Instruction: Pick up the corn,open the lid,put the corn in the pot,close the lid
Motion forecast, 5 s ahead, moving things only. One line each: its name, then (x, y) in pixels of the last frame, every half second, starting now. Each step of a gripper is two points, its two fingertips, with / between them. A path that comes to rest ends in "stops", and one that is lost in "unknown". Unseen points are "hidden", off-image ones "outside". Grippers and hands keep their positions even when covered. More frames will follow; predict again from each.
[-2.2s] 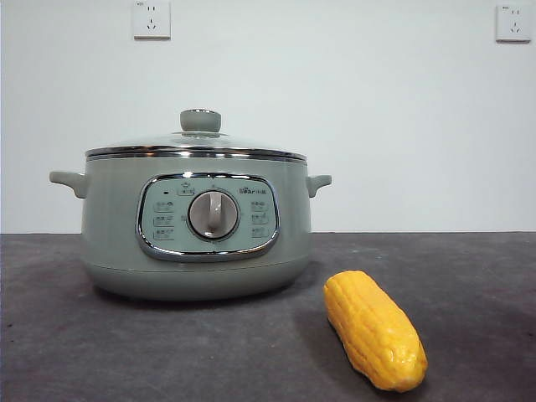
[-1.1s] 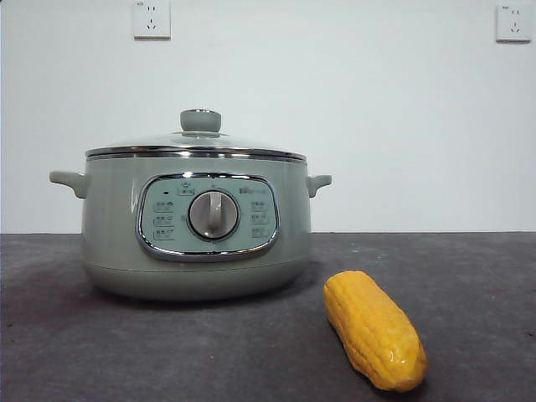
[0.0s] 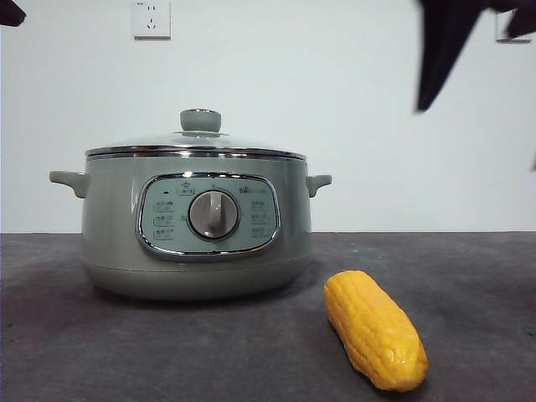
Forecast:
yellow corn cob: (375, 331) (375, 331) (377, 332) (404, 296) (484, 132) (521, 20) (522, 21) (520, 20) (490, 25) (331, 51) hidden
glass pot lid with knob: (197, 141) (197, 141) (197, 141) (197, 141) (197, 141) (197, 141) (197, 141) (197, 141) (167, 102) (79, 53) (14, 39)
left gripper: (18, 24)/(25, 15) (17, 37)/(24, 27) (6, 58)/(15, 48) (22, 59)/(31, 50) (91, 66)/(109, 56) (160, 87)/(217, 68) (177, 128)/(229, 120) (184, 127)/(220, 122) (156, 81)/(187, 77) (68, 26)/(98, 23) (7, 12)/(26, 9)
right gripper: (421, 111)/(533, 170) (306, 267)/(421, 276) (324, 315)/(395, 309) (361, 294)/(415, 281) (430, 172)/(481, 159) outside outside outside (420, 23)/(465, 13) (296, 47)/(339, 43) (191, 133)/(230, 135)

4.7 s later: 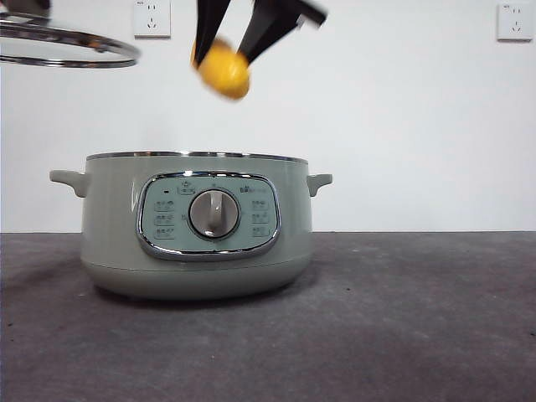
glass pot lid with knob: (27, 37) (3, 40) (3, 40) (3, 40) (32, 40) (137, 102) (180, 127) (195, 138) stops
left gripper: (15, 8)/(45, 7) (0, 14)/(9, 12) (0, 13)/(10, 11) (0, 13)/(11, 11) (20, 12)/(50, 12) (127, 73)/(161, 74) (170, 103)/(202, 101) (185, 122)/(215, 120) (179, 113)/(229, 102) outside outside
right gripper: (197, 66)/(240, 68) (186, 190)/(221, 192) (183, 208)/(218, 211) (162, 180)/(234, 195) (283, 4)/(317, 11) outside outside outside outside outside outside

